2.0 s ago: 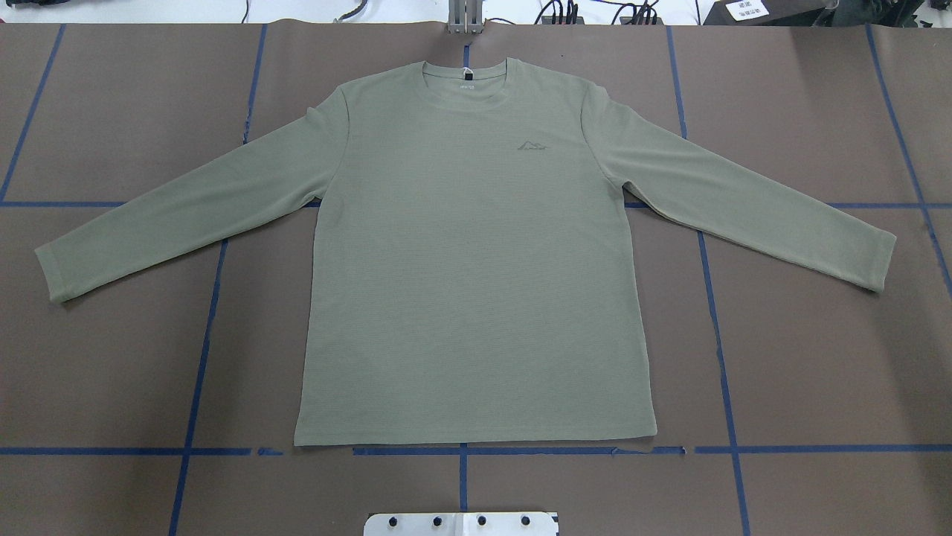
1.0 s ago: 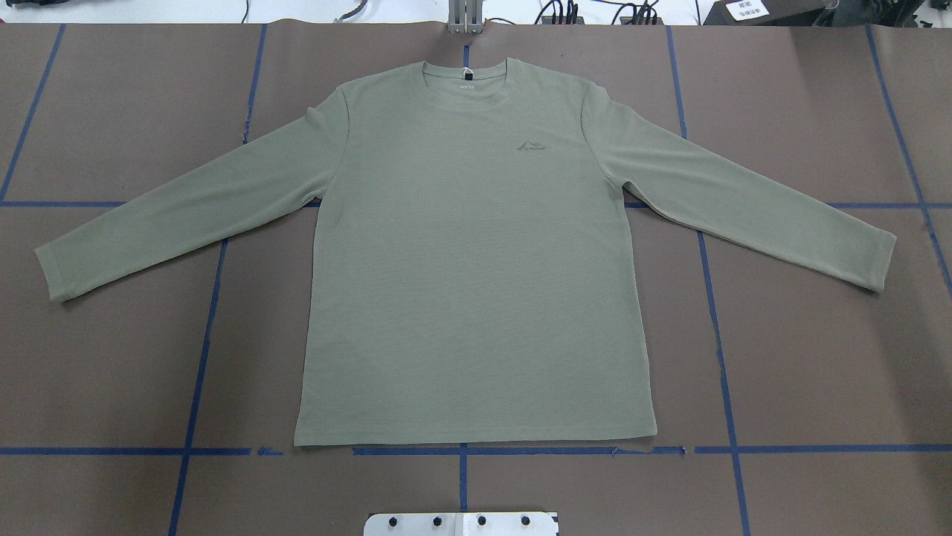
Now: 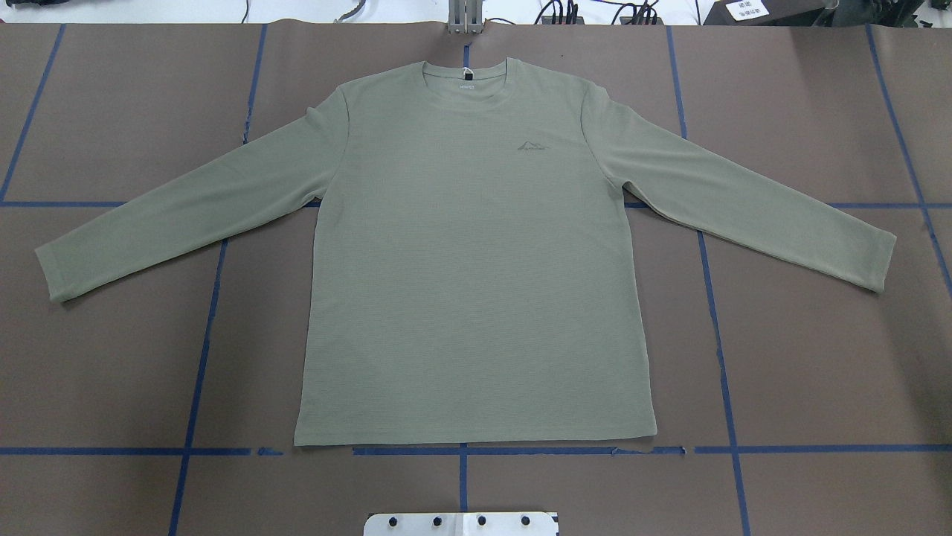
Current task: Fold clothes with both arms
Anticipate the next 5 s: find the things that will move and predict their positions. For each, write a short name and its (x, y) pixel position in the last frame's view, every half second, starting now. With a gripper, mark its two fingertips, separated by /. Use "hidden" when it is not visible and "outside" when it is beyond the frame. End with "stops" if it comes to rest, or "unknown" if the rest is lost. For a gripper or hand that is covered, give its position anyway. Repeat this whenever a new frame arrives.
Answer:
robot's right gripper: outside (932, 236)/outside (902, 235)/(932, 234) (883, 235)/(913, 234) (875, 237)/(904, 236) (872, 240)/(900, 237) (873, 241)/(900, 239) (876, 239)/(889, 238) (867, 219)/(868, 219) (843, 178)/(844, 178) (714, 124)/(716, 124)

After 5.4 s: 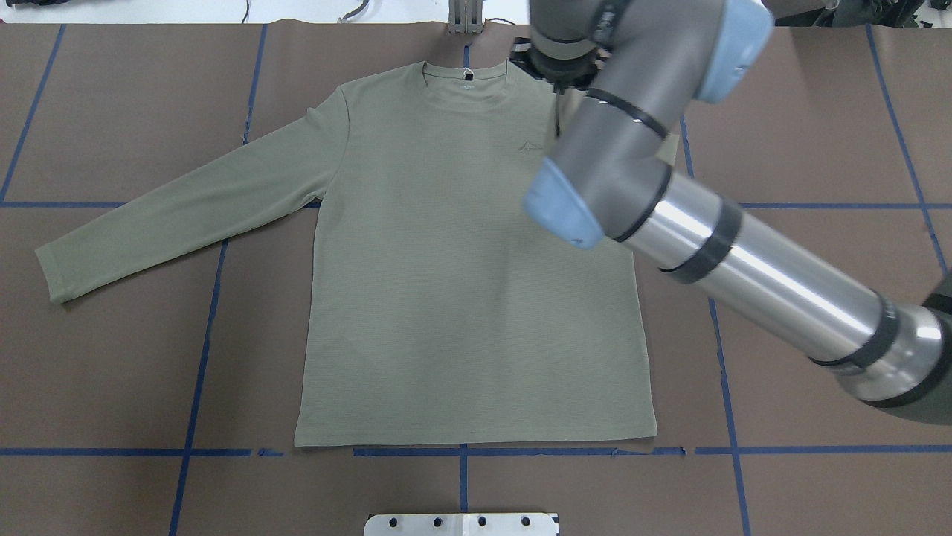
robot's left gripper: outside outside outside outside outside outside outside outside/(34, 298) (35, 269)/(69, 304) (47, 271)/(74, 299) (50, 274)/(73, 297)
robot's right gripper: (553, 88)/(554, 89) (428, 108)/(430, 109) (377, 123)/(379, 123) (354, 122)/(375, 129) (351, 87)/(407, 104) (490, 42)/(554, 47) (724, 63)/(787, 55) (818, 119)/(881, 110) (826, 124)/(889, 115) stops

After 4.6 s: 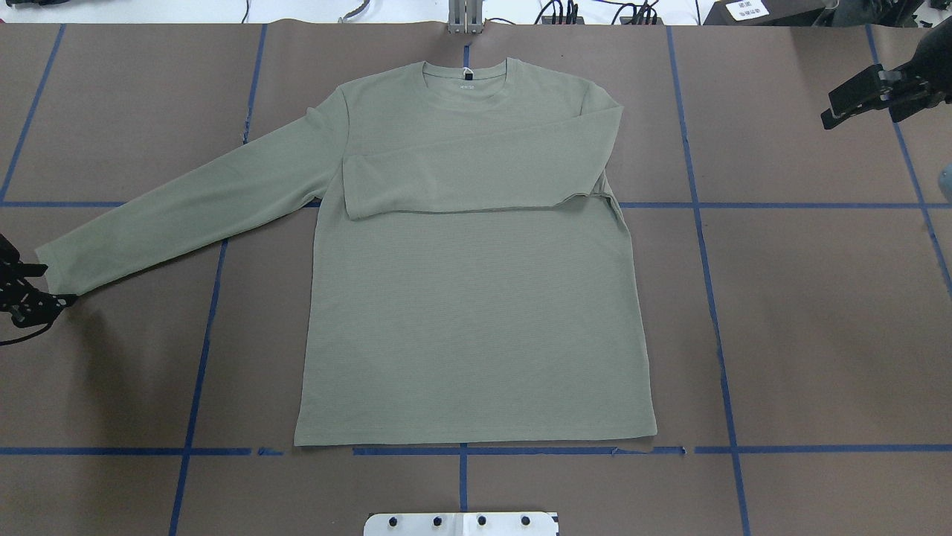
green long-sleeved shirt: (439, 256) (439, 256) (439, 256) (439, 256) (442, 255) (451, 256) (464, 258) (470, 260) stops
robot's left gripper: (47, 271)/(74, 299) (51, 275)/(72, 297) (51, 279)/(72, 301) (65, 289)/(66, 291) (78, 266)/(79, 267) (145, 146)/(146, 147) (324, 58)/(325, 59) (520, 119)/(521, 119) (550, 166)/(567, 172) (505, 157)/(559, 177) (353, 128)/(400, 158)
robot's right gripper: (826, 123)/(889, 116) (826, 123)/(890, 116) (826, 124)/(890, 117) (826, 123)/(889, 117) (826, 123)/(889, 116) (825, 123)/(889, 116) (826, 123)/(890, 117) (826, 122)/(890, 117) (823, 121)/(887, 115) (780, 115)/(841, 109) (613, 126)/(674, 123)

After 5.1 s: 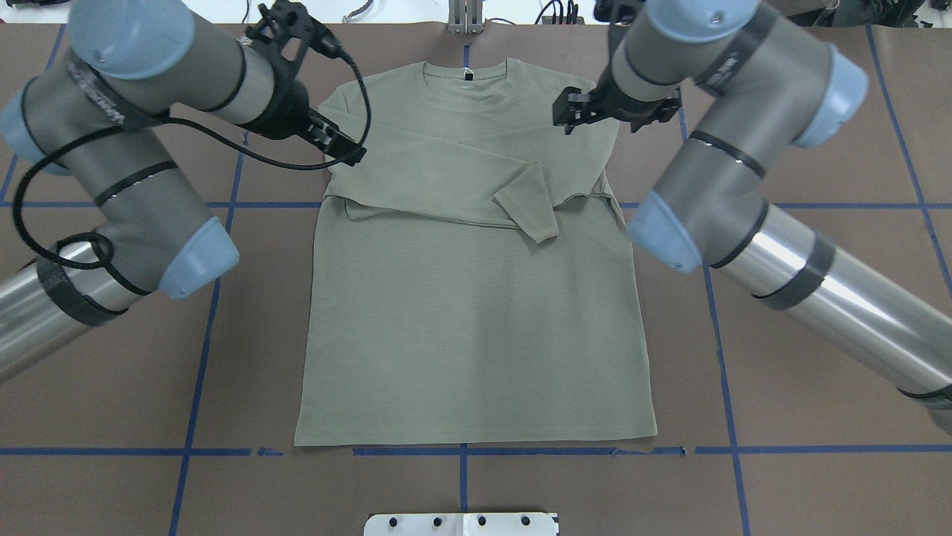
robot's left gripper: (313, 119)/(357, 153) (256, 112)/(294, 150) (252, 114)/(290, 152) stops
robot's right gripper: (566, 130)/(626, 127) (476, 155)/(527, 151) (479, 184)/(516, 178) (490, 193)/(519, 186) (503, 193)/(505, 193) (501, 190)/(501, 190) (493, 190)/(503, 188) (490, 196)/(504, 193) (502, 195)/(502, 195) (555, 179)/(555, 179) (608, 168)/(608, 168)

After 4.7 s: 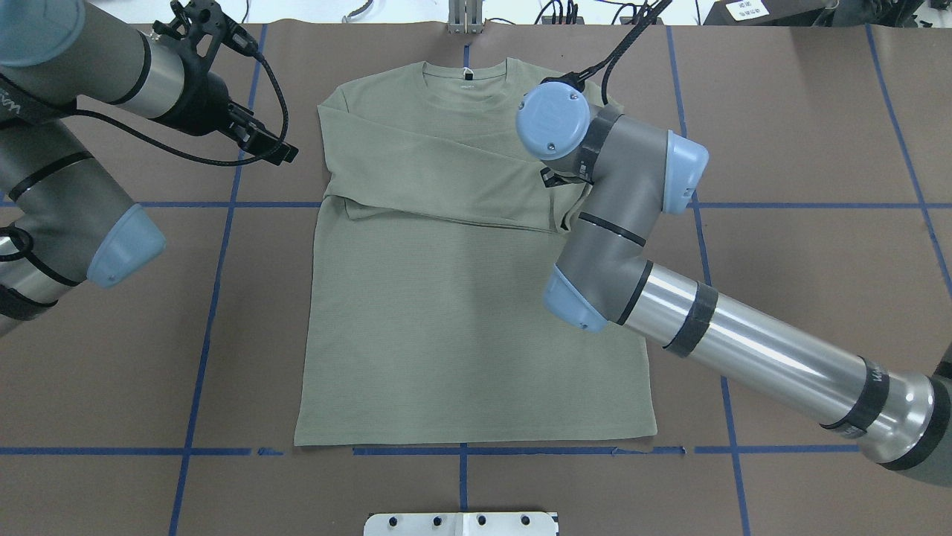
robot's left gripper: (254, 120)/(294, 155) (256, 120)/(296, 154) (254, 125)/(298, 154) (271, 211)/(323, 225) (305, 330)/(355, 328) (302, 420)/(340, 412) (296, 436)/(333, 428) (294, 438)/(330, 430) (295, 439)/(329, 432) (307, 437)/(324, 433) (310, 435)/(315, 434)
robot's right gripper: (589, 173)/(589, 173) (610, 167)/(610, 167) (565, 171)/(591, 165) (573, 220)/(631, 222) (587, 329)/(648, 344) (601, 386)/(657, 402) stops

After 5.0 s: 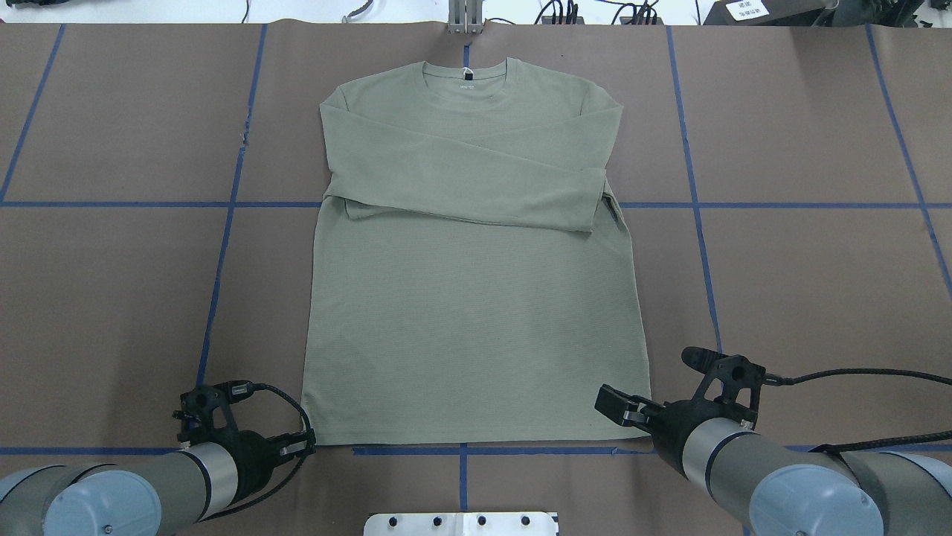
green long-sleeved shirt: (473, 261) (473, 261) (473, 260) (473, 259) (473, 259) (473, 259) (473, 259) (473, 259) (463, 313) (459, 305) (457, 270)
robot's left gripper: (310, 435)/(315, 434) (313, 426)/(315, 426) (313, 420)/(314, 420) (311, 411)/(312, 411) (308, 410)/(309, 409) (305, 410)/(307, 410) (305, 410)/(306, 409) (297, 411)/(298, 411) (230, 449)/(232, 449) (245, 424)/(247, 424) (270, 277)/(271, 277)
robot's right gripper: (604, 391)/(661, 407) (615, 390)/(668, 412) (633, 406)/(678, 431) (636, 413)/(674, 434) (636, 417)/(670, 435) (632, 421)/(662, 436) (635, 424)/(649, 431) (648, 424)/(650, 425) (688, 457)/(690, 458) (692, 413)/(694, 414) (632, 288)/(634, 288)

